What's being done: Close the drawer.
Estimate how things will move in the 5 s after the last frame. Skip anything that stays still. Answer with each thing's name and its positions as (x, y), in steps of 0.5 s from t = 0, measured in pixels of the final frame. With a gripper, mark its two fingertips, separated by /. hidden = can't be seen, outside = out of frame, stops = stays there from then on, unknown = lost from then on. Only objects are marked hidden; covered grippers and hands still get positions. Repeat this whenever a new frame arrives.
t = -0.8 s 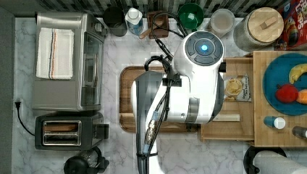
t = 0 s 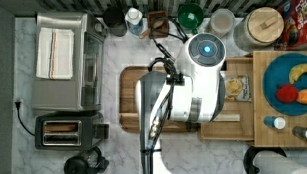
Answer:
wooden drawer with black handle: (224, 98) (224, 98) (224, 98) (224, 98) (224, 98) (224, 98) (224, 98) (230, 98) (236, 98) (244, 98) (257, 98)
bag of potato chips: (229, 89) (229, 89) (229, 89) (229, 89) (229, 89) (229, 89) (229, 89) (234, 89) (240, 89) (247, 89) hidden
pale rectangular stick: (226, 118) (226, 118) (226, 118) (226, 118) (226, 118) (226, 118) (226, 118) (230, 118) (236, 118) (244, 118) hidden
gripper: (185, 84)/(176, 76) (188, 88)/(167, 78) (171, 91)/(157, 89) (162, 81)/(157, 82) (161, 84)/(157, 84) (165, 98)/(161, 98) (170, 91)/(166, 92) (190, 96)/(187, 96) (201, 96)/(197, 96) (207, 95)/(203, 95) (222, 94)/(218, 95)

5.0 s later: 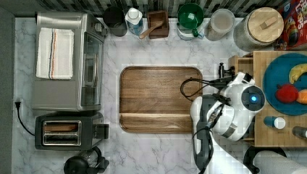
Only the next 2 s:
wooden drawer with black handle: (257, 98) (269, 98) (272, 98) stops
gripper: (222, 94)/(218, 95) (237, 95)/(233, 95) (237, 91)/(233, 92) stops

